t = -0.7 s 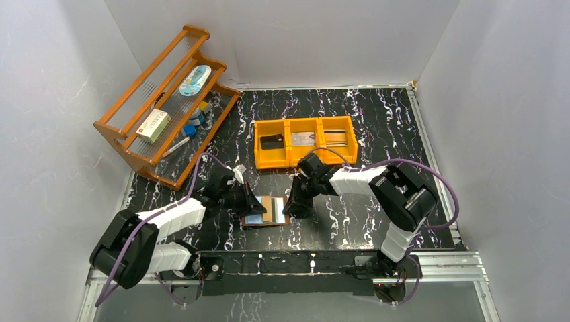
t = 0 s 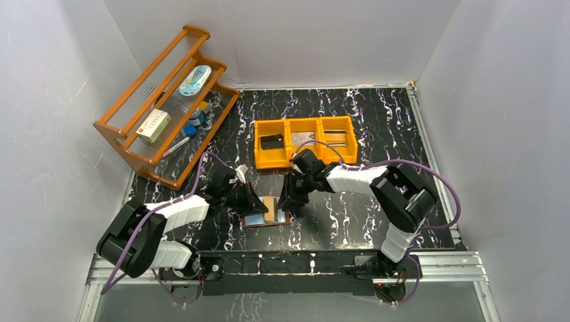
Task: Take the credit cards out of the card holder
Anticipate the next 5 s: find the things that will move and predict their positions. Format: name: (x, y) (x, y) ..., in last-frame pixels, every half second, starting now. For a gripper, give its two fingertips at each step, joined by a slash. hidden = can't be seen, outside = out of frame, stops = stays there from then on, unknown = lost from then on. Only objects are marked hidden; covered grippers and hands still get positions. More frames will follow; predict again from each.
gold card with black stripe: (270, 209) (269, 209) (269, 209) (266, 208) (265, 205) (265, 204) (263, 204) (253, 177) (265, 177) (274, 175) (275, 175)
robot's left gripper: (267, 210)/(268, 209) (266, 211)/(268, 210) (265, 211)/(266, 210) (261, 210)/(262, 210) (261, 206)/(262, 206) (265, 206)/(267, 205) (260, 203)/(261, 203) (254, 180)/(255, 180) (269, 180)/(269, 179) (275, 178)/(275, 178) (274, 179)/(275, 178)
robot's right gripper: (277, 207)/(282, 209) (278, 214)/(279, 214) (279, 213)/(280, 214) (280, 213)/(280, 214) (274, 202)/(276, 203) (273, 210)/(275, 210) (274, 207)/(278, 208) (278, 175)/(290, 177) (278, 173)/(286, 178) (276, 173)/(278, 175) (278, 172)/(278, 172)

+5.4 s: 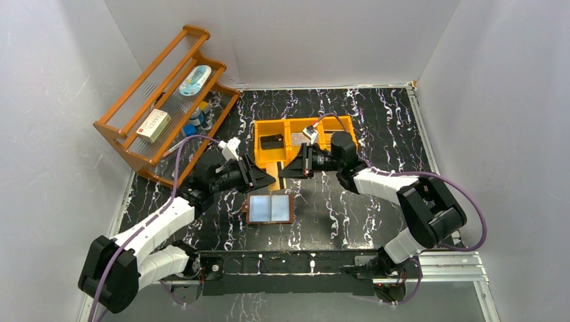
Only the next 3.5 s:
robot's left gripper: (270, 182)/(275, 179) (256, 184)/(271, 178) (249, 188)/(267, 181) (246, 190)/(265, 183) (243, 191)/(263, 184) stops
robot's right gripper: (278, 174)/(278, 174) (285, 169)/(285, 169) (322, 132)/(322, 132) (339, 126)/(339, 126) (337, 129)/(337, 129) (336, 127)/(336, 127) (334, 134)/(335, 128) (336, 136)/(338, 129)

